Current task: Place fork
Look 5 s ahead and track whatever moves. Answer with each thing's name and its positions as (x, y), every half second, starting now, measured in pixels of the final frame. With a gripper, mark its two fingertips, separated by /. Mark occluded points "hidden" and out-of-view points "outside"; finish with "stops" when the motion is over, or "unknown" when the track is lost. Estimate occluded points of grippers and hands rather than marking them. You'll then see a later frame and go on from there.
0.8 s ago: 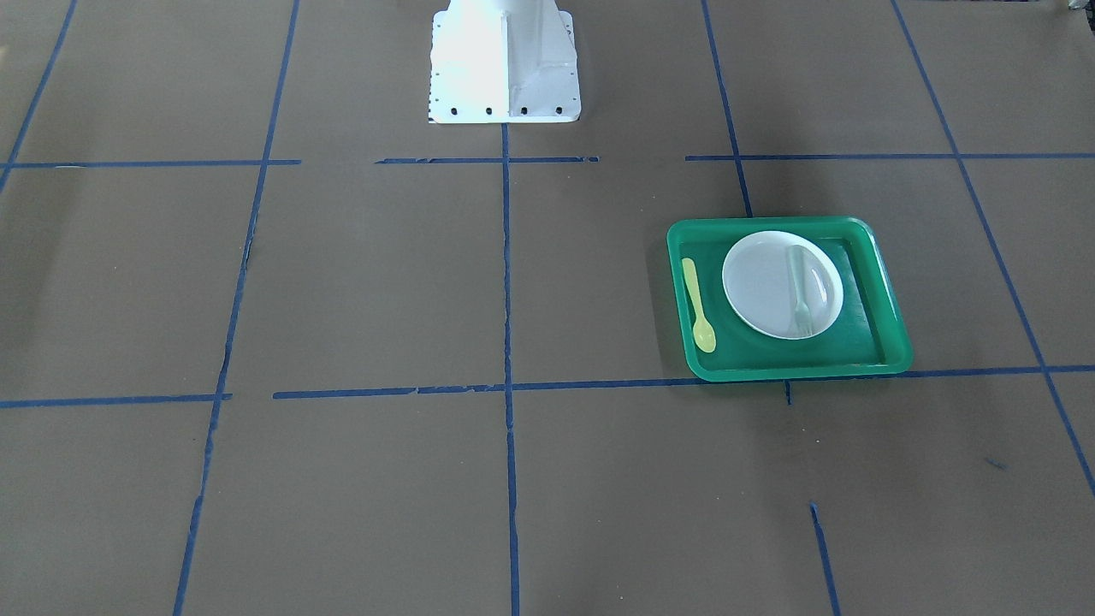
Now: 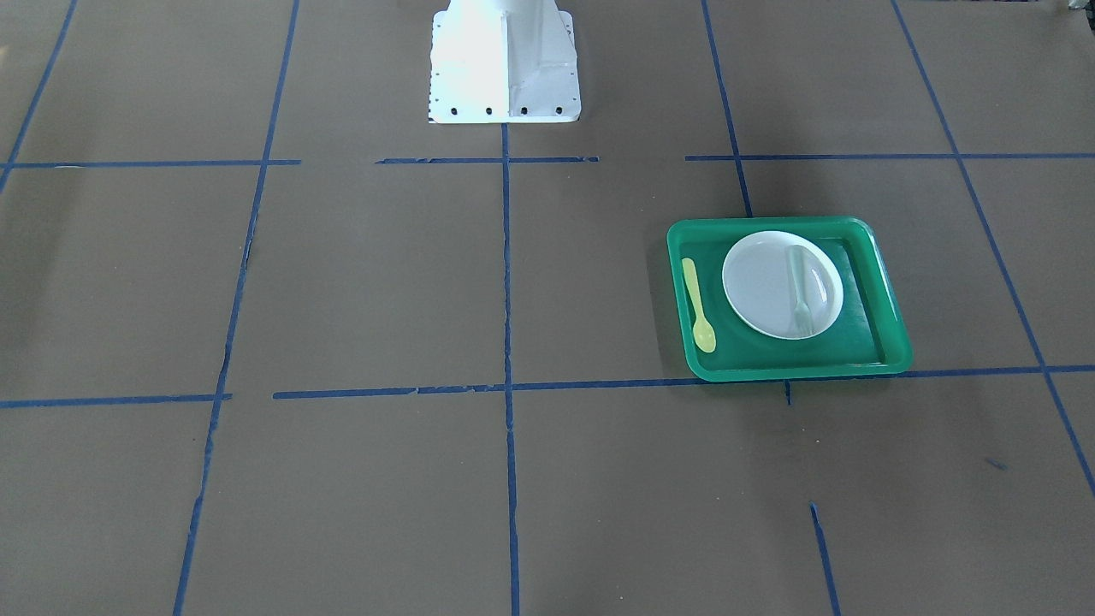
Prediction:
pale green plastic fork: (799, 289) (799, 289) (799, 289) (799, 289) (799, 289) (799, 289) (799, 289) (798, 288) (794, 286) (794, 284) (823, 291)
robot's left gripper: outside outside/(1034, 231) (971, 270)/(912, 260) (895, 284)/(838, 276) (847, 287)/(792, 281) (827, 282)/(776, 277) (816, 282)/(779, 278) (815, 282)/(781, 279) (802, 277)/(783, 275) (789, 268)/(778, 267) (846, 283)/(835, 283)

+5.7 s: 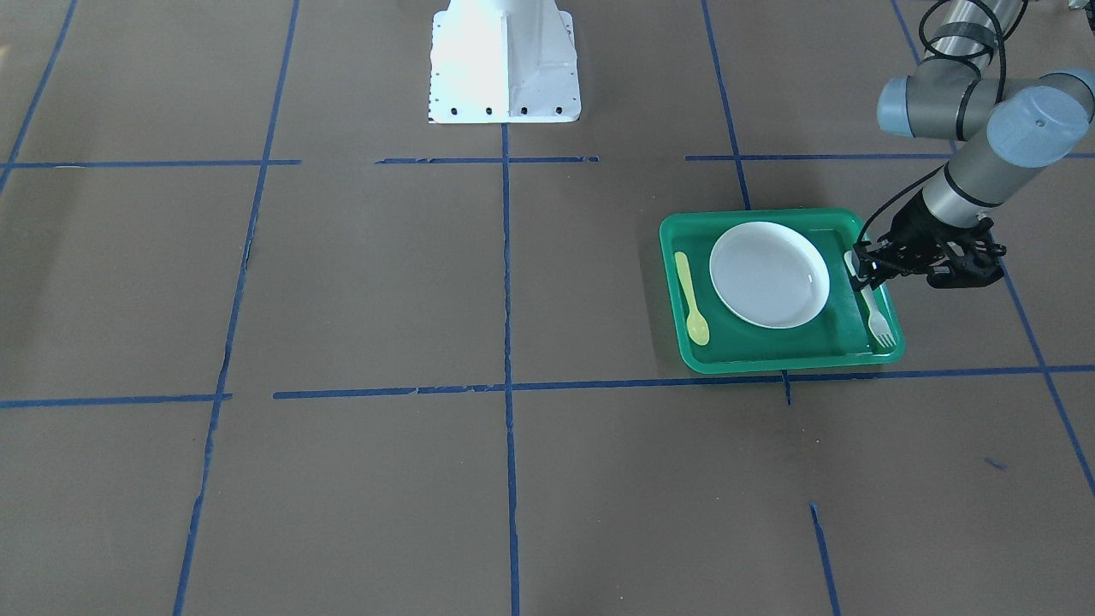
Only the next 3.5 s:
robot's left gripper: (865, 288)/(855, 288) (879, 280)/(842, 280) (919, 273)/(867, 272) (1060, 271)/(997, 266) outside outside stops

